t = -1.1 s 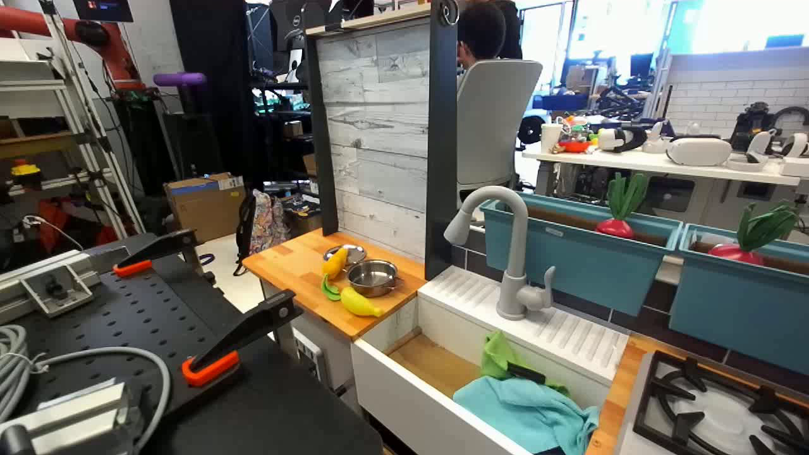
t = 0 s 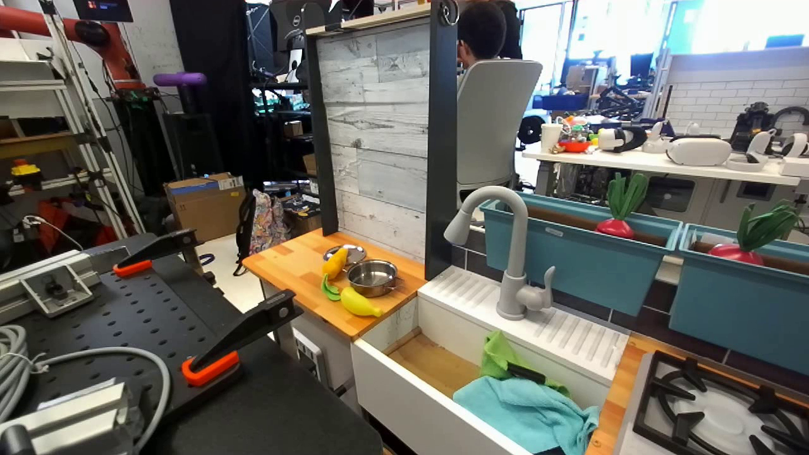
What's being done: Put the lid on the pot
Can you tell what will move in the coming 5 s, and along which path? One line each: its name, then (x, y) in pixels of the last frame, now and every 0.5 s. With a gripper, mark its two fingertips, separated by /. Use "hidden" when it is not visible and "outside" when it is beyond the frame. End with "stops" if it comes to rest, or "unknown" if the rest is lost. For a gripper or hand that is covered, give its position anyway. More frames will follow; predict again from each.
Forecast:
gripper: outside outside (316, 64)/(274, 65) (338, 127)/(302, 124) (341, 188)/(307, 182) (344, 229)/(313, 222) (352, 249)/(322, 244) (354, 255)/(323, 252) (353, 254)/(322, 252) (358, 255)/(327, 252) (366, 255)/(335, 250)

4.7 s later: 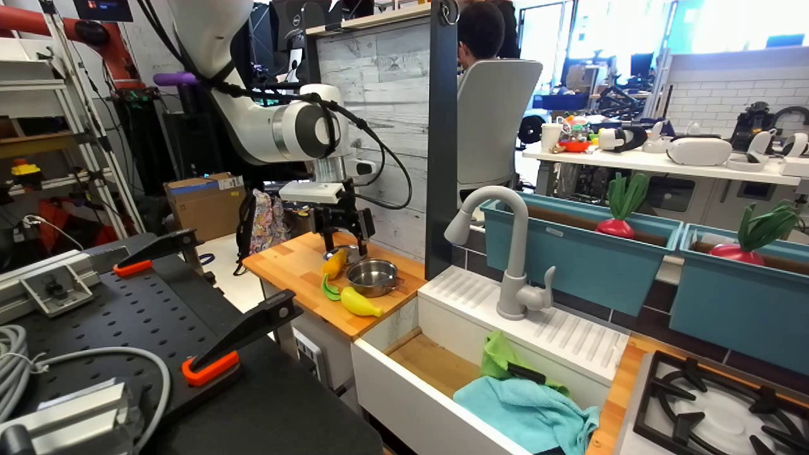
silver pot lid: (345, 255) (349, 255) (351, 254) (338, 246) (325, 238) (319, 230) (343, 239) (366, 261) (375, 273) (378, 269) (380, 269)
gripper: (363, 254)/(332, 250) (365, 257)/(339, 252) (356, 256)/(347, 255) (351, 255)/(345, 254) (332, 242)/(325, 241) (321, 226)/(314, 226) (345, 239)/(337, 238) (371, 261)/(362, 260) (378, 277)/(370, 276) (383, 266)/(374, 265) (383, 267)/(375, 266)

